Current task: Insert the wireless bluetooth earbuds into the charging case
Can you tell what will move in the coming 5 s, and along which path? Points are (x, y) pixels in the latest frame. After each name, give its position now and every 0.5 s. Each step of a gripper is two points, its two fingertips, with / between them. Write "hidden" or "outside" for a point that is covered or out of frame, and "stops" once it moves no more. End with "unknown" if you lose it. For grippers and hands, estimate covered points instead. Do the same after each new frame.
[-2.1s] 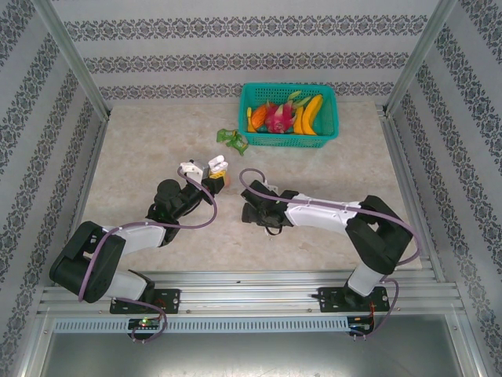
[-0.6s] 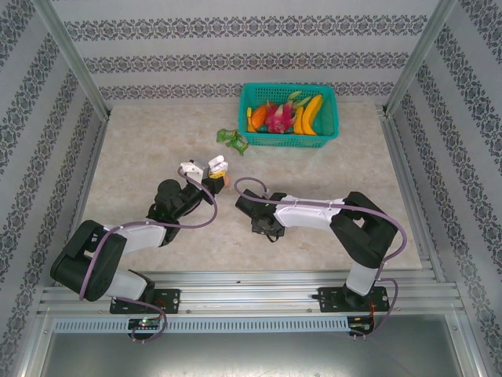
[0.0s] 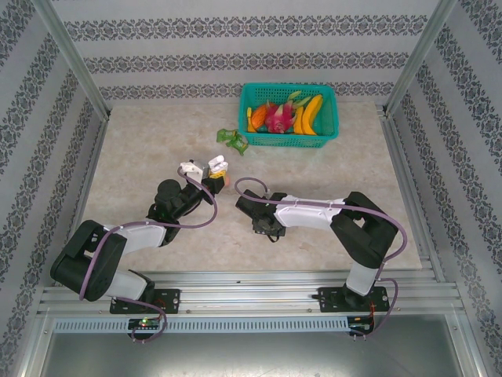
white charging case: (218, 164) (219, 164) (224, 169) (238, 162) (246, 152) (247, 144) (248, 140) (247, 140) (247, 139) (248, 141) (249, 146)
robot's left gripper: (220, 168)/(224, 171) (220, 169)/(225, 172) (227, 173)/(231, 177) (244, 167)/(247, 172) (248, 153)/(252, 158) (249, 145)/(254, 150) (251, 143)/(255, 149) (250, 143)/(255, 148) (251, 143)/(255, 149) (252, 145)/(256, 151) (252, 149)/(256, 154)
robot's right gripper: (266, 227)/(272, 228) (268, 220)/(274, 221) (279, 186)/(285, 188) (277, 154)/(282, 155) (268, 142)/(272, 142) (255, 140)/(258, 139) (247, 140)/(250, 139) (246, 139)/(249, 138) (244, 141)/(247, 140) (247, 143)/(250, 142) (254, 145)/(262, 143)

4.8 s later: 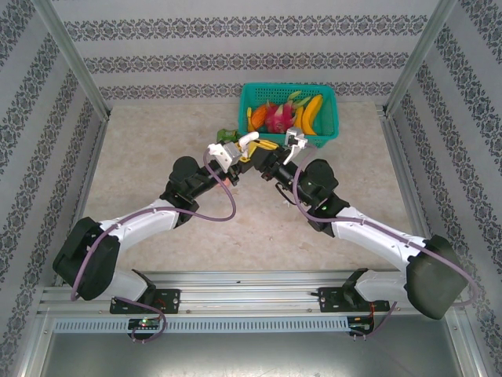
white charging case: (249, 142) (249, 149) (249, 152) (249, 155) (249, 156) (249, 156) (250, 156) (251, 157) (251, 157) stops
robot's left gripper: (252, 145)/(256, 151) (251, 153)/(255, 158) (252, 157)/(255, 162) (252, 158)/(255, 163) (252, 159)/(256, 164) (252, 159)/(256, 164) (253, 160)/(256, 165) stops
robot's right gripper: (251, 144)/(255, 142) (259, 147)/(271, 148) (254, 155)/(268, 158) (244, 164)/(258, 164) (242, 167)/(254, 167) (241, 166)/(250, 166) (245, 162)/(250, 162) (254, 157)/(259, 158) (253, 155)/(257, 156) (250, 161)/(255, 161) (250, 164)/(254, 165)

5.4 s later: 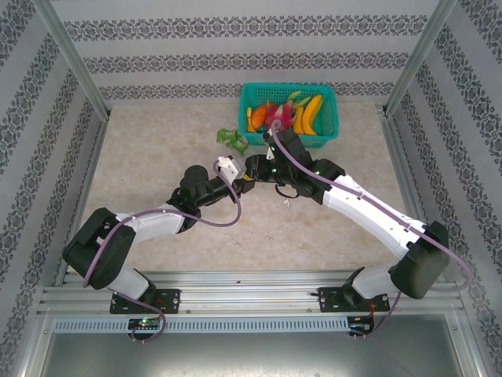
white charging case: (253, 165) (253, 165) (253, 166) (253, 165) (253, 163) (253, 163) (253, 163) (253, 164) (251, 163) (244, 162) (235, 163)
robot's left gripper: (255, 169)/(259, 174) (256, 170)/(260, 175) (256, 170)/(259, 175) (256, 169)/(259, 174) (256, 167)/(259, 172) (256, 166)/(259, 171) (256, 166)/(259, 171) (256, 167)/(259, 172) (255, 166)/(259, 171) (245, 165)/(249, 170) (237, 166)/(241, 171)
robot's right gripper: (248, 166)/(255, 167) (250, 164)/(260, 166) (253, 164)/(258, 165) (251, 165)/(256, 166) (251, 162)/(256, 163) (249, 162)/(253, 162) (249, 163)/(254, 164) (248, 164)/(257, 164) (255, 161)/(270, 164) (283, 175)/(300, 180) (276, 197)/(290, 195)

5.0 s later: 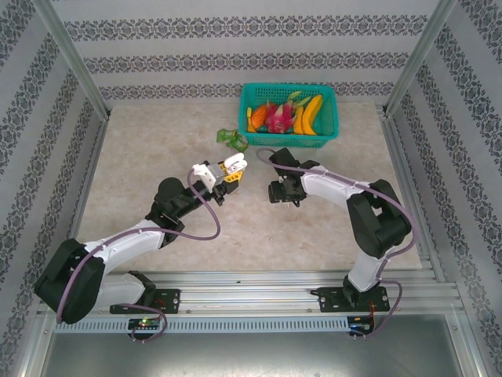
white charging case: (235, 163) (235, 163) (235, 163) (235, 163) (235, 163) (236, 163) (241, 162) (242, 159) stops
white earbud 2: (286, 203) hidden hidden hidden hidden hidden hidden hidden hidden (249, 152) (248, 153)
robot's left gripper: (237, 166)/(241, 171) (237, 165)/(241, 170) (236, 165)/(240, 170) (236, 165)/(240, 170) (236, 165)/(240, 170) (238, 166)/(242, 171) (243, 165)/(247, 171) (244, 163)/(248, 168) (246, 161)/(249, 166) stops
robot's right gripper: (276, 197)/(290, 195) (279, 204)/(292, 201) (280, 202)/(290, 200) (281, 202)/(290, 200) (285, 202)/(291, 201) (287, 176)/(293, 176) (272, 139)/(279, 137) (253, 137)/(259, 135) (251, 143)/(257, 141) stops

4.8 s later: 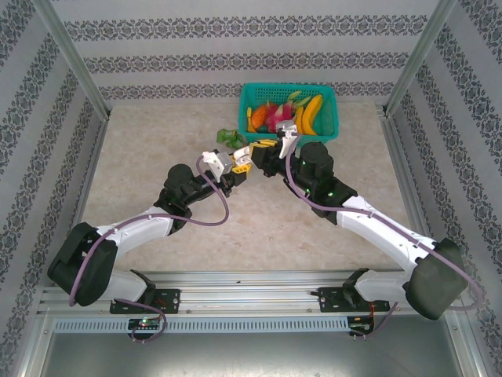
robot's right gripper: (251, 146)/(256, 144) (250, 147)/(255, 145) (248, 150)/(253, 148) (243, 154)/(248, 151) (244, 154)/(250, 151) (249, 152)/(256, 150) (247, 154)/(259, 151) (248, 149)/(262, 147) (249, 145)/(262, 144) (249, 141)/(260, 142) (245, 143)/(254, 144)

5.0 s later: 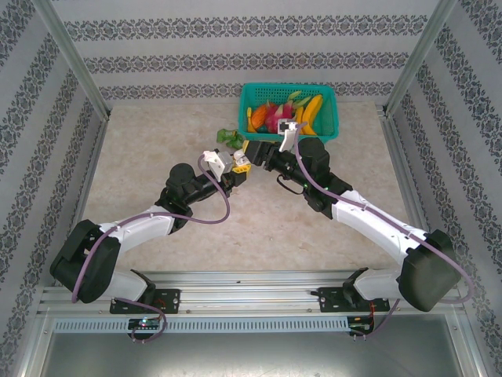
robot's right gripper: (245, 143)/(254, 144) (245, 143)/(254, 144) (243, 145)/(252, 145) (243, 151)/(251, 151) (255, 144)/(263, 144) (252, 148)/(260, 147) (249, 151)/(258, 150) (249, 157)/(257, 157) (251, 163)/(260, 163) (255, 158)/(264, 157) (251, 155)/(260, 155)

